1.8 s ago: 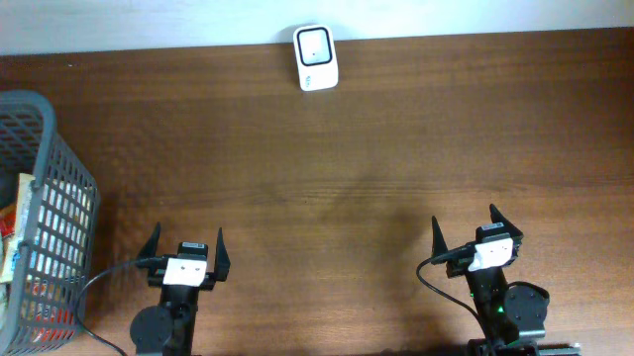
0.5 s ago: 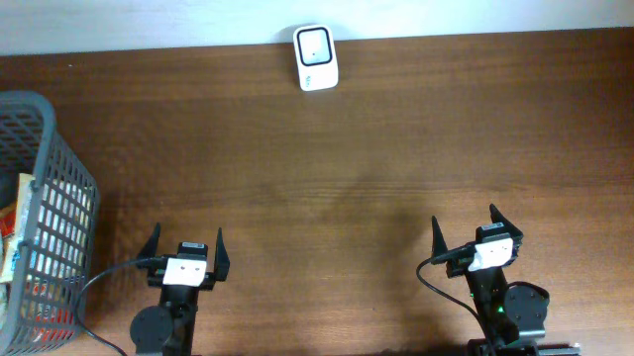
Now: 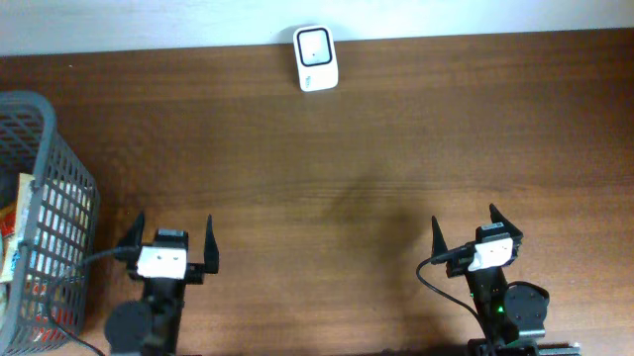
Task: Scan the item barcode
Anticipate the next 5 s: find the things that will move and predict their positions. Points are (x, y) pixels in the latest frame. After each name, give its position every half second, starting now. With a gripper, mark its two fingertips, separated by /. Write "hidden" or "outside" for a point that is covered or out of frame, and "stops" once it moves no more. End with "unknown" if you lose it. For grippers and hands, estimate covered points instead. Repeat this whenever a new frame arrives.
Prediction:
pale yellow flat packet: (14, 229) hidden hidden (14, 229) (22, 105) (325, 207) (327, 214) (328, 220) stops
small teal tissue pack: hidden hidden hidden hidden (48, 229) (48, 229) (48, 229) (45, 221) (30, 179) (15, 137) (131, 155)
robot's left gripper: (146, 209)/(208, 215) (92, 57)/(161, 59) outside (40, 202)/(43, 201) outside (348, 191)/(348, 191) (62, 37)/(137, 30) outside/(10, 181) (45, 221)/(49, 218) outside (223, 180)/(223, 180)

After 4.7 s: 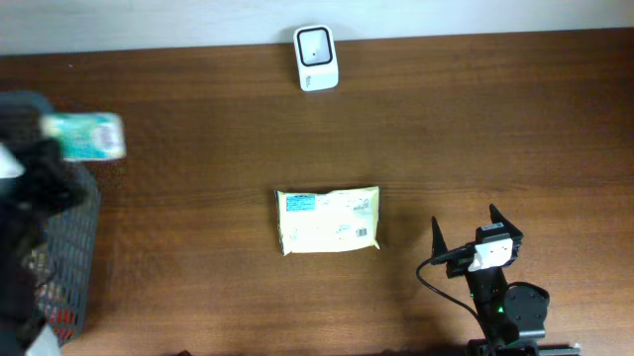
small teal tissue pack: (83, 136) (162, 167) (242, 198) (258, 204) (258, 204) (258, 204) (258, 204) (258, 204) (261, 202) stops
red and gold spaghetti pack: (30, 269) (30, 269) (30, 269) (30, 269) (30, 269) (65, 222) (109, 162) (153, 103) (190, 158) (228, 213) (236, 223)
robot's left gripper: (53, 136)/(53, 136) (235, 199)/(245, 195) outside/(62, 118) outside/(28, 243) (17, 282)/(52, 254) (22, 272)/(42, 256) outside (153, 91)/(155, 91) (221, 210)/(233, 207) outside/(70, 72) outside/(1, 218)

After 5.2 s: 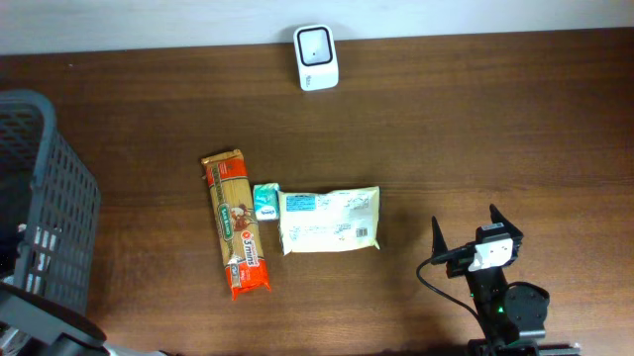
white tube with gold cap: (36, 253) (17, 238) (55, 222) (248, 200) (428, 179) (424, 183) stops
teal wipes pouch: hidden hidden hidden hidden (4, 267) (4, 267) (4, 267) (4, 267) hidden hidden (278, 156)
robot's left gripper: outside/(30, 257) (32, 276)/(36, 274) outside (315, 111)/(317, 111) (431, 185)/(432, 185) (348, 118)/(393, 116) outside outside outside outside (289, 169)/(289, 169)

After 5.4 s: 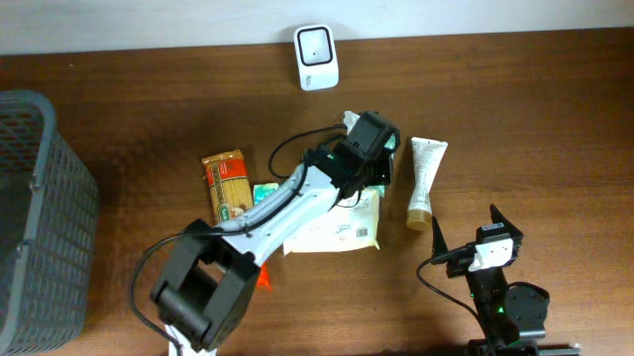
teal wipes pouch: (380, 162) (383, 152) (383, 152) (383, 152) (383, 152) (367, 157) (354, 160) stops
robot's left gripper: (381, 165)/(383, 164) (215, 105)/(272, 106) (34, 131)/(99, 115) stops
robot's right gripper: (436, 219)/(489, 208) (437, 219)/(489, 208) (437, 219)/(489, 208) (437, 219)/(489, 208) (437, 193)/(492, 178) (375, 189)/(382, 189) (461, 185)/(482, 198) (463, 155)/(473, 164) (438, 173)/(459, 177) (424, 198)/(455, 191) (427, 201)/(429, 201)

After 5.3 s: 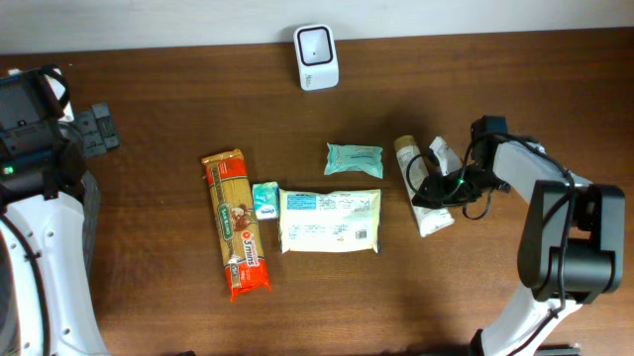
white tube with gold cap: (421, 186) (374, 130) (328, 71) (321, 58) (316, 55) (496, 161) (486, 169) stops
teal wipes pouch: (354, 160) (354, 160) (354, 160) (354, 160) (354, 160) (354, 160) (354, 160) (354, 160) (349, 158) (341, 155) (343, 155)
robot's right gripper: (415, 201)/(423, 200) (359, 135)/(359, 135) (341, 72)/(341, 72) (338, 50)/(338, 50) (346, 75)/(346, 74) (501, 165)/(501, 165) (475, 161)/(497, 169) (297, 146)/(313, 142) (363, 161)/(376, 167) (362, 163)/(362, 163) (346, 157)/(379, 166)

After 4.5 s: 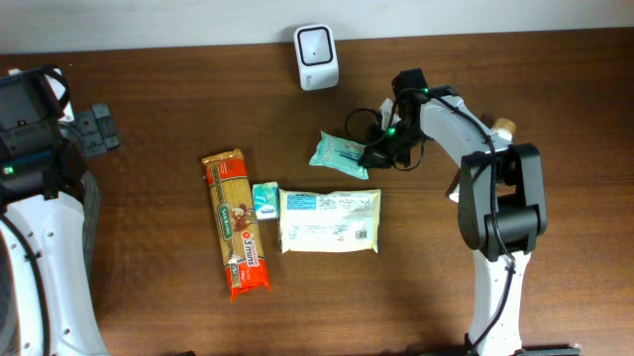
teal wipes pouch: (341, 155) (343, 155) (343, 139) (343, 151) (343, 150) (331, 153) (332, 156) (348, 154) (364, 150) (365, 152) (353, 157)
robot's right gripper: (362, 163)/(362, 163) (346, 157)/(379, 166) (353, 166)/(353, 167) (349, 134)/(372, 125) (315, 159)/(331, 137) (352, 145)/(352, 145) (326, 154)/(327, 154) (364, 138)/(377, 140) (343, 155)/(345, 155) (370, 127)/(372, 127) (332, 140)/(341, 136)

